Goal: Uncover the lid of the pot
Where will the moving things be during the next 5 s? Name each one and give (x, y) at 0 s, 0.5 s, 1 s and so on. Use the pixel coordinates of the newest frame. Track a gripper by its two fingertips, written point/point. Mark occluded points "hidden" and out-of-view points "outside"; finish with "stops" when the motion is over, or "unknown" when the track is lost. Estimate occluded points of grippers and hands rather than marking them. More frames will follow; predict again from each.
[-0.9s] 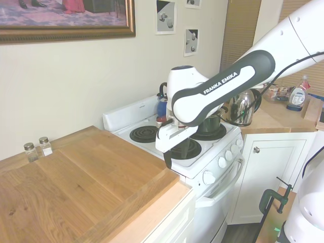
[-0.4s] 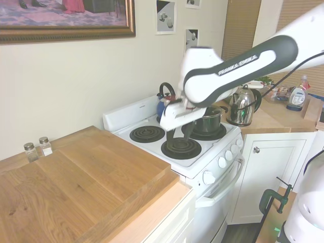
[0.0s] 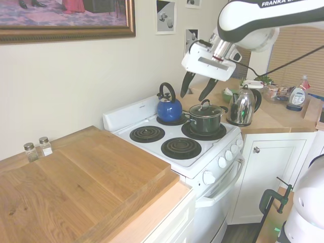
glass pot lid with black handle: (206, 110) (206, 110) (206, 110) (206, 110) (206, 110) (205, 110) (205, 109) (210, 101) (192, 88) (149, 96) (119, 117)
robot gripper: (182, 98)/(199, 101) (190, 86)/(207, 94) (199, 96)/(216, 101) (199, 101)/(213, 105) (200, 103)/(210, 106) (202, 105)/(206, 106) (203, 104)/(206, 105) (208, 96)/(211, 96) (190, 82)/(193, 83) (144, 89)/(148, 90) (113, 111)/(117, 111)

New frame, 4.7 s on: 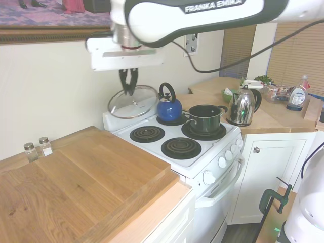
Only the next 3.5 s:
glass pot lid with black handle: (133, 101) (112, 125) (92, 148) (85, 160) (87, 162) stops
robot gripper: (127, 94)/(131, 95) (106, 119)/(110, 119) (85, 144)/(89, 143) (79, 157)/(83, 155) (83, 158)/(87, 156) (87, 158)/(91, 155) (87, 158)/(91, 155) (81, 157)/(91, 153)

